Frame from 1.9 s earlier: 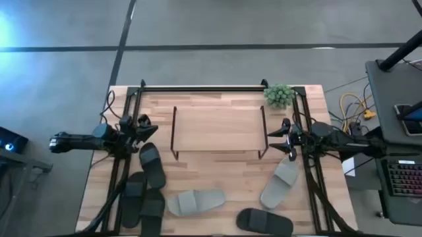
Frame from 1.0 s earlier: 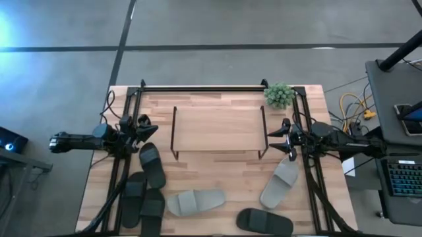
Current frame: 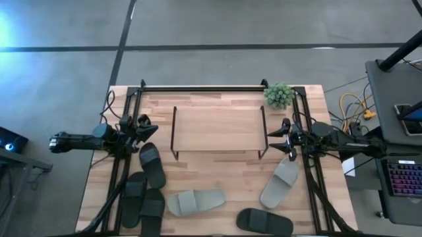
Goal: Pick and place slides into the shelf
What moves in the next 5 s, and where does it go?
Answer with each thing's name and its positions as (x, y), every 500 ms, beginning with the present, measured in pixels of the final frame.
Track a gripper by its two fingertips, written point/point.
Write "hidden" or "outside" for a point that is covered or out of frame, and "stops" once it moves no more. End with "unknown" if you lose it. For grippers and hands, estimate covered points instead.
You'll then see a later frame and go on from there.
light gray slide sandal: (280, 183) (280, 183) (280, 183) (280, 183) (280, 183) (280, 183) (280, 183) (280, 182) (280, 179) (278, 181) (270, 200)
robot's right gripper: (269, 145)/(267, 136) (271, 132)/(269, 129) (305, 118)/(296, 113) (276, 129)/(268, 125) (273, 172)/(277, 167) (285, 181)/(292, 175) (282, 184)/(289, 178) (289, 183)/(297, 178) (290, 174)/(297, 170) (288, 169)/(288, 169) (279, 195)/(279, 195)

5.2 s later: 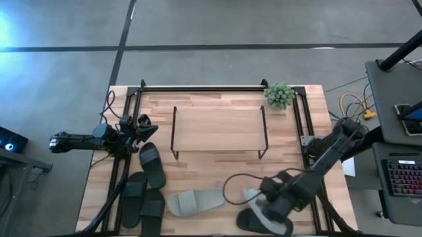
light gray slide sandal: (265, 211) (237, 183) (225, 169) (225, 166) stops
robot's right gripper: (267, 197)/(267, 197) (238, 166)/(238, 166) (230, 152)/(230, 152) (230, 155)/(232, 152) (226, 170)/(229, 162) (212, 187)/(209, 179) (201, 216)/(203, 208) (195, 208)/(200, 203) (194, 207)/(200, 203) (186, 202)/(192, 200) (189, 201)/(190, 200)

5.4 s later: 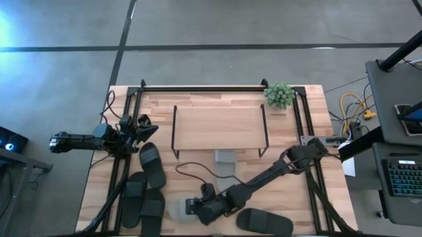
light gray slide sandal: (196, 209) (197, 196) (196, 190) (199, 188) (202, 187) (202, 187) (202, 187) (202, 187) (202, 187) (202, 187) (208, 188)
robot's left gripper: (159, 128)/(159, 128) (159, 128)/(159, 128) (159, 128)/(159, 128) (158, 128)/(158, 128) (156, 128)/(156, 128) (159, 139)/(159, 139) (162, 170)/(162, 170) (171, 190)/(171, 190) (180, 187)/(182, 190) (183, 184)/(187, 188) (191, 189)/(193, 193)
robot's right gripper: (190, 208)/(190, 208) (192, 191)/(192, 191) (191, 182)/(191, 182) (193, 180)/(196, 182) (191, 186)/(198, 189) (190, 183)/(198, 185) (203, 165)/(213, 166) (217, 152)/(227, 152) stops

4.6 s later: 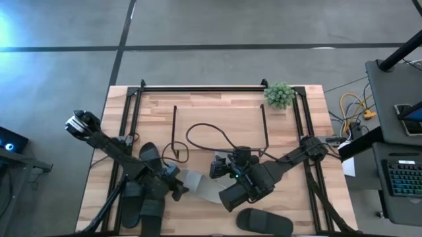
robot's left gripper: (185, 186)/(189, 191) (192, 189)/(193, 192) (182, 190)/(182, 190) (182, 185)/(183, 188) (173, 188)/(174, 194) (172, 199)/(172, 199) (187, 186)/(187, 186) (189, 176)/(189, 176) (185, 200)/(185, 200) (188, 207)/(188, 207) (186, 204)/(186, 204)
robot's right gripper: (217, 156)/(228, 154) (217, 156)/(228, 155) (218, 156)/(228, 155) (218, 156)/(228, 155) (218, 157)/(228, 156) (218, 158)/(229, 156) (218, 160)/(229, 157) (220, 166)/(231, 164) (222, 204)/(230, 201) (218, 223)/(218, 223) (214, 219)/(214, 219)

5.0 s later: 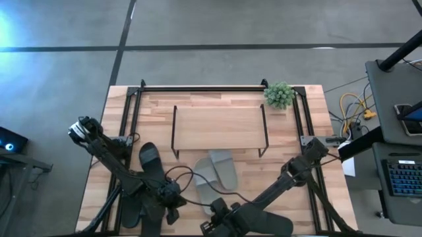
light gray slide sandal: (223, 165) (223, 165) (223, 165) (223, 165) (223, 165) (223, 165) (226, 163) (233, 161) stops
light gray slide sandal: (208, 186) (207, 184) (205, 177) (204, 172) (203, 169) (203, 169) (207, 167) (214, 164) stops
robot's left gripper: (186, 204)/(186, 204) (168, 190)/(168, 190) (167, 190)/(167, 190) (167, 190)/(167, 190) (170, 186)/(170, 186) (184, 178)/(184, 178) (194, 171)/(194, 171) (206, 170)/(206, 170) (187, 183)/(187, 183) (161, 187)/(161, 187) (161, 183)/(161, 183)
robot's right gripper: (214, 219)/(214, 219) (211, 212)/(211, 212) (209, 207)/(209, 207) (205, 192)/(205, 192) (213, 188)/(213, 188) (226, 179)/(226, 179) (227, 174)/(227, 174) (227, 174)/(227, 174) (233, 193)/(233, 193) (205, 193)/(205, 193) (200, 177)/(200, 177)

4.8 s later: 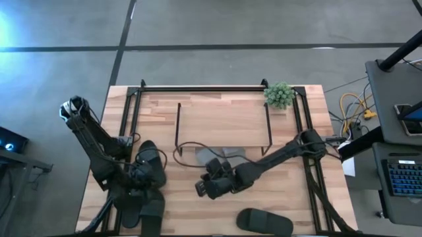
light gray slide sandal: (236, 160) (236, 160) (248, 154) (251, 153) (251, 153) (249, 152) (247, 152) (246, 152) stops
light gray slide sandal: (216, 164) (216, 163) (228, 159) (232, 157) (233, 157) (231, 157) (228, 156) (227, 156) (226, 155) stops
robot's right gripper: (201, 177)/(201, 177) (198, 173)/(198, 173) (215, 157)/(215, 157) (209, 165)/(209, 165) (253, 179)/(253, 179) (260, 169)/(260, 169) (243, 169)/(243, 169) (252, 170)/(252, 170) (243, 175)/(243, 175) (238, 172)/(239, 172) (249, 177)/(250, 177)

